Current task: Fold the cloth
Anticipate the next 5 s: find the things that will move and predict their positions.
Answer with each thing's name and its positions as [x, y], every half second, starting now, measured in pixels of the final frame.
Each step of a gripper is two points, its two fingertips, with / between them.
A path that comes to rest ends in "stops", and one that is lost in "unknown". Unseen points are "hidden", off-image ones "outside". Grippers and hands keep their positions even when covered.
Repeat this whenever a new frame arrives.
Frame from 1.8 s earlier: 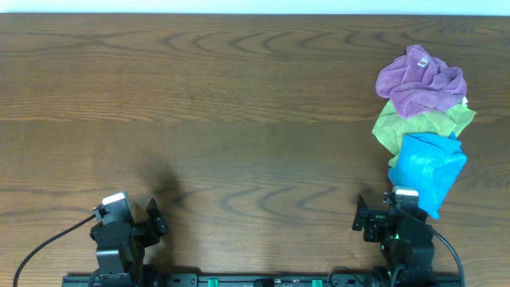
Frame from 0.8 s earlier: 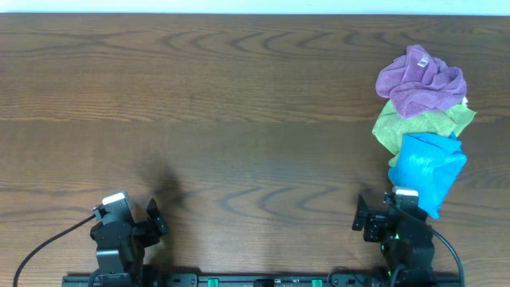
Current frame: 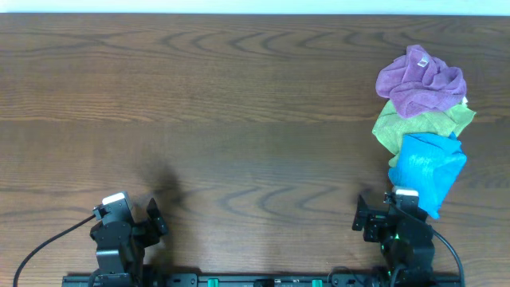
blue cloth: [427, 170] [427, 170] [427, 170] [427, 170] [427, 170] [427, 170] [427, 170] [427, 170] [427, 170] [426, 171] [416, 175]
robot's right gripper: [360, 197]/[402, 201] [361, 197]/[403, 201] [367, 188]/[411, 190] [369, 176]/[415, 177] [362, 181]/[406, 180] [358, 175]/[402, 173] [361, 148]/[405, 148] [386, 123]/[433, 128] [393, 139]/[433, 153] [396, 147]/[413, 153] [416, 141]/[416, 141]

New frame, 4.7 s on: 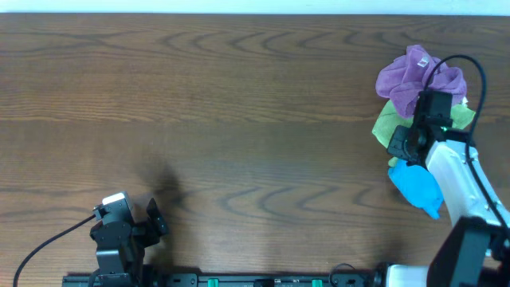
blue cloth: [426, 171] [409, 177] [330, 142] [254, 134] [237, 134] [259, 133] [260, 132] stops
robot's right gripper: [407, 148]/[407, 148] [408, 143]/[408, 143] [343, 131]/[343, 131] [251, 125]/[251, 125] [263, 101]/[282, 91] [269, 121]/[301, 103] [244, 172]/[264, 150] [240, 190]/[258, 168] [239, 191]/[254, 172] [239, 183]/[253, 165] [247, 175]/[248, 173]

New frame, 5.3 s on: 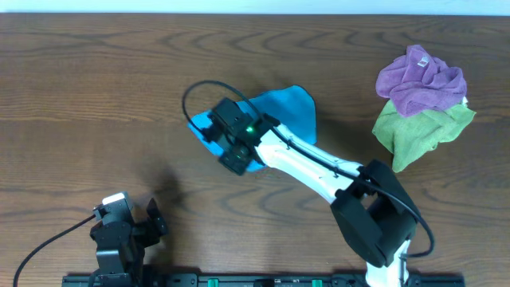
blue cloth: [257, 128] [237, 134] [236, 136] [236, 136] [236, 136] [236, 136] [236, 136] [237, 136] [239, 131] [239, 128] [234, 125]
robot's left gripper: [117, 213]/[154, 202] [120, 211]/[156, 201] [141, 203]/[175, 199] [153, 183]/[183, 172] [173, 180]/[194, 158] [182, 166]/[201, 144] [185, 162]/[200, 145] [196, 161]/[205, 153] [203, 147]/[203, 147] [185, 110]/[185, 110] [170, 109]/[170, 108]
robot's right gripper: [230, 155]/[230, 155] [183, 138]/[192, 125] [197, 143]/[217, 119] [238, 121]/[271, 101] [261, 119]/[294, 106] [262, 121]/[293, 107] [262, 121]/[293, 107] [262, 121]/[293, 107] [265, 129]/[296, 117] [265, 151]/[295, 146] [262, 146]/[288, 144]

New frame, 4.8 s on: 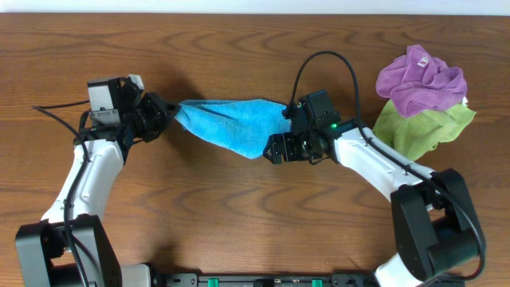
blue cloth: [237, 126] [230, 124] [223, 125] [218, 121] [219, 124] [220, 127] [220, 128] [220, 128] [220, 128] [219, 130] [225, 142]
robot's left gripper: [177, 109]/[177, 109] [166, 108]/[166, 108] [166, 108]/[166, 108] [160, 110]/[160, 110] [163, 121]/[163, 121] [160, 121]/[161, 121] [160, 121]/[161, 121] [160, 121]/[161, 121] [160, 121]/[161, 121] [160, 121]/[161, 121] [169, 148]/[170, 148]
robot's right gripper: [264, 153]/[292, 151] [259, 143]/[284, 142] [255, 148]/[258, 148] [270, 117]/[273, 116] [287, 131]/[307, 134] [265, 144]/[282, 143] [259, 149]/[272, 145] [261, 147]/[273, 143] [264, 145]/[275, 141] [266, 148]/[266, 148] [286, 169]/[287, 169]

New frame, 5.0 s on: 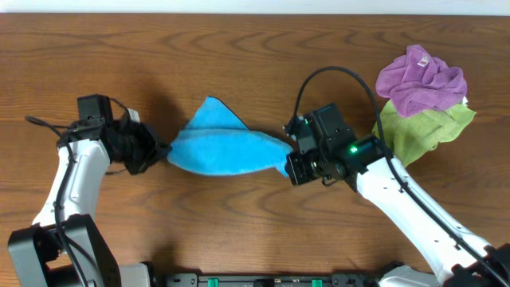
blue cloth: [226, 143] [224, 173] [217, 183] [217, 183] [217, 183] [217, 183] [221, 169] [232, 155] [234, 151] stops
robot's left gripper: [170, 152]/[170, 152] [160, 188]/[161, 187] [140, 196]/[162, 184] [143, 183]/[167, 166] [153, 163]/[174, 145] [156, 162]/[176, 144] [155, 160]/[176, 142] [155, 153]/[175, 136] [159, 169]/[179, 146] [173, 192]/[190, 167] [194, 192]/[206, 173]
robot's right gripper: [288, 172]/[288, 172] [295, 198]/[299, 197] [283, 188]/[299, 184] [272, 156]/[286, 150] [265, 153]/[277, 146] [256, 156]/[264, 151] [256, 122]/[256, 122] [271, 99]/[275, 97] [269, 112]/[301, 102] [299, 128]/[328, 126] [299, 134]/[327, 133]

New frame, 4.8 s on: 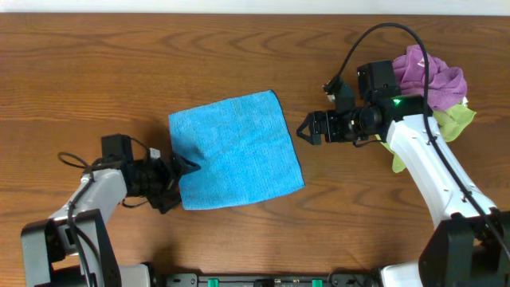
blue cloth: [234, 151] [237, 150] [237, 150] [237, 151] [237, 151] [245, 160] [246, 152] [245, 143] [246, 140] stops
robot's left gripper: [184, 193]/[198, 168] [203, 186]/[203, 186] [206, 186]/[206, 185] [207, 189]/[207, 189] [208, 191]/[208, 191] [201, 199]/[201, 199] [199, 186]/[199, 186] [190, 160]/[190, 159] [177, 142]/[177, 141] [179, 141]/[180, 140] [189, 154]/[194, 145]
robot's right gripper: [298, 132]/[327, 131] [299, 145]/[326, 143] [295, 174]/[317, 175] [291, 171]/[311, 171] [293, 180]/[293, 180] [301, 182]/[301, 182] [299, 152]/[299, 152] [294, 138]/[294, 138] [293, 130]/[293, 130] [290, 124]/[290, 124] [290, 124]/[291, 124]

